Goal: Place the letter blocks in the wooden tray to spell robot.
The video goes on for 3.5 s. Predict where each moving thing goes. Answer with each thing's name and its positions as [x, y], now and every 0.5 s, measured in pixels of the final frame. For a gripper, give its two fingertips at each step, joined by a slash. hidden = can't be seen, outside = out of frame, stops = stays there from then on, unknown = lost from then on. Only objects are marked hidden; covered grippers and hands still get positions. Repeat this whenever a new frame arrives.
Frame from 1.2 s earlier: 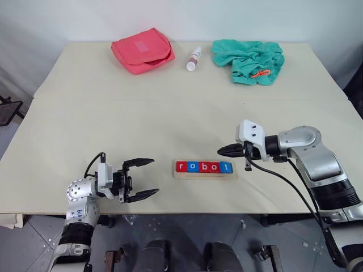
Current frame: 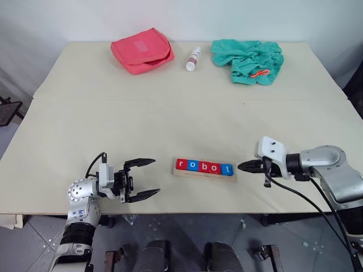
left gripper: [156, 160]/[161, 189] [156, 161]/[161, 190] [155, 161]/[161, 190] [155, 161]/[161, 190] [156, 160]/[161, 189] [154, 159]/[159, 188] [142, 153]/[150, 180] [128, 147]/[137, 174]
right gripper: [238, 166]/[238, 168] [231, 166]/[232, 168] [223, 164]/[224, 166] [213, 158]/[214, 160] [215, 162]/[215, 163] [224, 163]/[224, 166] [257, 158]/[256, 174] [281, 148]/[277, 175]

